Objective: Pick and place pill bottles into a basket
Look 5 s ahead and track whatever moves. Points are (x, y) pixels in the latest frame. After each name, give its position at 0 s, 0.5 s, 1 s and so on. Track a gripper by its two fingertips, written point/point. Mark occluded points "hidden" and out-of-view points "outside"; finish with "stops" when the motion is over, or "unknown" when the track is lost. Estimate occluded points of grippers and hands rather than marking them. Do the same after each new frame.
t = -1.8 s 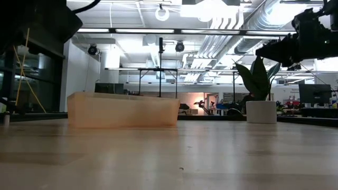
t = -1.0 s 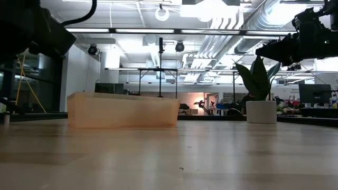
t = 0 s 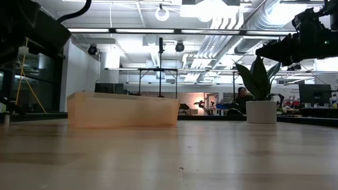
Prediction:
yellow pill bottle: hidden hidden hidden hidden (18, 72) (87, 66) (94, 84) (101, 102) hidden hidden hidden
robot's left gripper: outside outside outside outside (16, 76)/(9, 71) (96, 62)/(97, 59) (103, 82)/(103, 82) (100, 98)/(101, 98) (97, 104)/(98, 104) (93, 101)/(95, 101) (103, 79)/(108, 76)

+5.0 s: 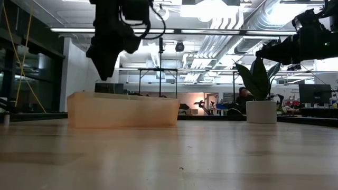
blue pill bottle: hidden hidden hidden hidden hidden hidden hidden hidden hidden (30, 70) (52, 72)
robot's left gripper: (103, 79)/(108, 76) (63, 48)/(58, 31) (10, 33)/outside outside outside outside outside outside outside (25, 73)/(20, 66) (58, 76)/(57, 70)

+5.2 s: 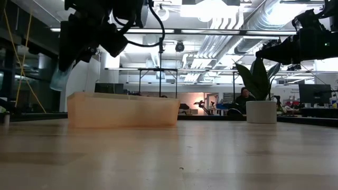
blue pill bottle: (62, 73) (99, 63) (116, 83) hidden hidden hidden hidden hidden hidden hidden hidden
robot's left gripper: (62, 76)/(61, 70) (97, 65)/(97, 62) (114, 81)/(114, 80) (118, 101)/(118, 101) (113, 105)/(112, 105) (146, 75)/(147, 74) (124, 64)/(124, 63) (95, 50)/(93, 49) (82, 45)/(78, 44) stops

